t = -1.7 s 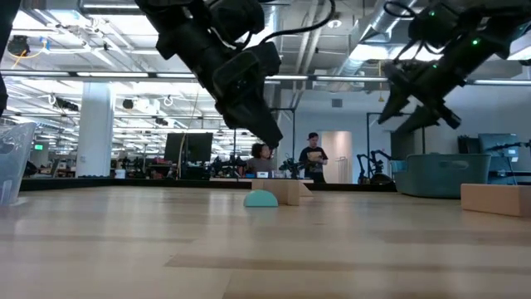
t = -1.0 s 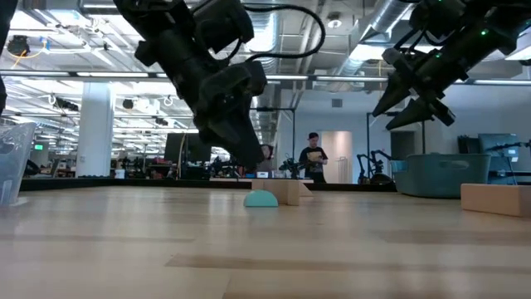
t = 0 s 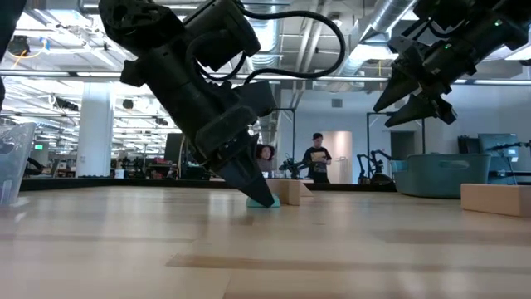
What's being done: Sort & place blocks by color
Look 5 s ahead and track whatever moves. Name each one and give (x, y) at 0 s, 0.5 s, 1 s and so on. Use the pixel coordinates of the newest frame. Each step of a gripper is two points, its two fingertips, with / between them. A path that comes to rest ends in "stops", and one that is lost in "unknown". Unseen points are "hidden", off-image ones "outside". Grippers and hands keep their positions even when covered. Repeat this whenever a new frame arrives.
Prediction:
teal half-round block: (263, 199) (317, 140) (368, 69) (376, 44) (371, 44) (367, 48) (365, 59) (385, 104) (434, 146) hidden hidden
robot's left gripper: (262, 204)/(267, 207) (309, 168)/(313, 165) (368, 73)/(374, 67) (374, 50)/(380, 45) (367, 51)/(373, 48) (362, 53)/(368, 52) (358, 55)/(367, 52) (318, 105)/(335, 100) (298, 132)/(306, 132) (294, 182)/(299, 186) (296, 189)/(297, 192)
robot's right gripper: (372, 110)/(385, 125) (370, 104)/(382, 123) (364, 60)/(370, 90) (358, 29)/(361, 62) (356, 26)/(358, 59) (355, 42)/(356, 52) (353, 44)/(354, 53) (369, 107)/(373, 113) (424, 151)/(436, 153) (414, 149)/(437, 155) (396, 144)/(416, 155)

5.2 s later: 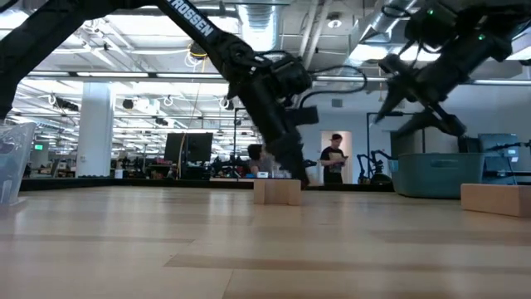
wooden triangular block: (308, 179) (347, 113) (360, 90) (356, 96) (349, 94) (345, 88) (343, 83) (342, 76) (351, 57) (359, 38) (374, 46)
robot's left gripper: (305, 180)/(306, 182) (357, 103)/(357, 101) (363, 89)/(362, 86) (358, 99)/(359, 94) (359, 101)/(359, 93) (375, 88)/(374, 84) (366, 100)/(366, 96) (360, 83)/(362, 78) (365, 58)/(367, 49) (365, 60)/(366, 52) outside
robot's right gripper: (374, 124)/(391, 141) (359, 99)/(373, 120) (348, 74)/(357, 96) (353, 87)/(356, 94) (356, 88)/(357, 91) (354, 71)/(357, 79) (355, 74)/(357, 79) (358, 56)/(361, 67) (358, 27)/(364, 55) (361, 38)/(370, 69) outside/(392, 33)

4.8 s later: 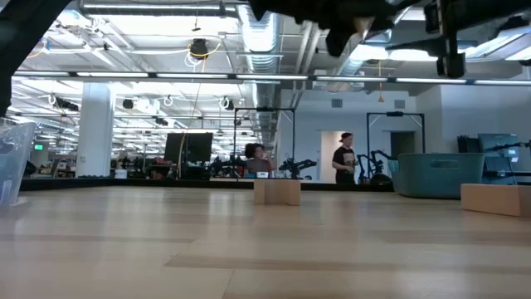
wooden triangular block: (365, 25) (391, 89) (417, 153) (429, 192) (422, 192) (415, 192) (410, 192) (402, 181) (382, 130) (382, 54) hidden
robot's left gripper: (394, 20)/(397, 8) outside outside (363, 44)/(365, 42) (327, 70)/(328, 60) (292, 97)/(293, 88) (286, 100)/(287, 91) (280, 111)/(281, 103) (292, 78)/(292, 70) (357, 9)/(356, 0) outside
robot's right gripper: (378, 18)/(383, 51) outside/(409, 16) (439, 68)/(451, 97) (454, 142)/(471, 153) (434, 179)/(449, 181) (418, 200)/(432, 201) (402, 195)/(416, 195) (401, 199)/(408, 200) (376, 125)/(383, 135) (389, 22)/(390, 43) outside/(389, 3)

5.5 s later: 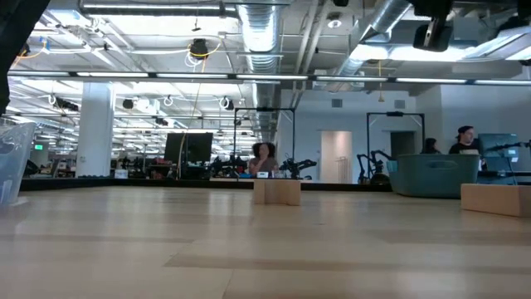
robot's right gripper: outside outside outside outside outside/(365, 5) outside outside outside outside/(364, 3) outside outside/(370, 16)

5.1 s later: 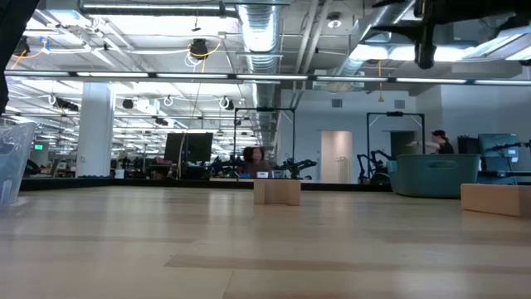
robot's left gripper: outside outside outside outside outside outside (474, 14)/outside (399, 82)/(403, 77) (297, 40)/(300, 35) (244, 70)/(246, 64) (236, 90)/(240, 78)
robot's right gripper: (370, 4)/(370, 25) (372, 20)/(373, 41) (388, 46)/(392, 65) (399, 38)/(401, 57) (401, 38)/(403, 58) (400, 38)/(403, 58) (403, 47)/(406, 66) (407, 64)/(410, 82) (404, 76)/(407, 96) (366, 84)/(375, 101) (425, 151)/(443, 155)

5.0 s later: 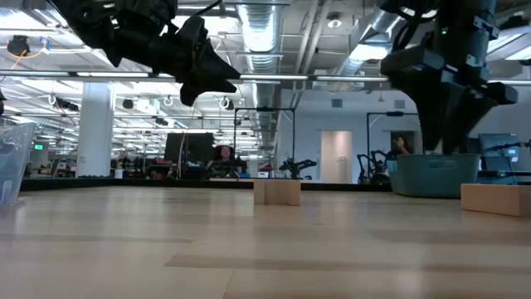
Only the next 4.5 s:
wooden rectangular block: (498, 200) (498, 200) (498, 200) (498, 200) (494, 195) (460, 196) (452, 195) (450, 195) (444, 196) (444, 196)
robot's left gripper: (236, 90)/(240, 78) (243, 74)/(246, 63) (245, 97)/(248, 88) (247, 101)/(250, 91) (247, 98)/(251, 91) (251, 84)/(255, 75) (255, 80)/(258, 68) (257, 77)/(260, 64) stops
robot's right gripper: (425, 151)/(443, 155) (429, 167)/(467, 171) (426, 180)/(469, 186) (467, 184)/(508, 181) (487, 199)/(526, 193) (470, 218)/(500, 215) (437, 196)/(451, 197) (431, 169)/(457, 163) (423, 190)/(454, 193) (423, 166)/(440, 172)

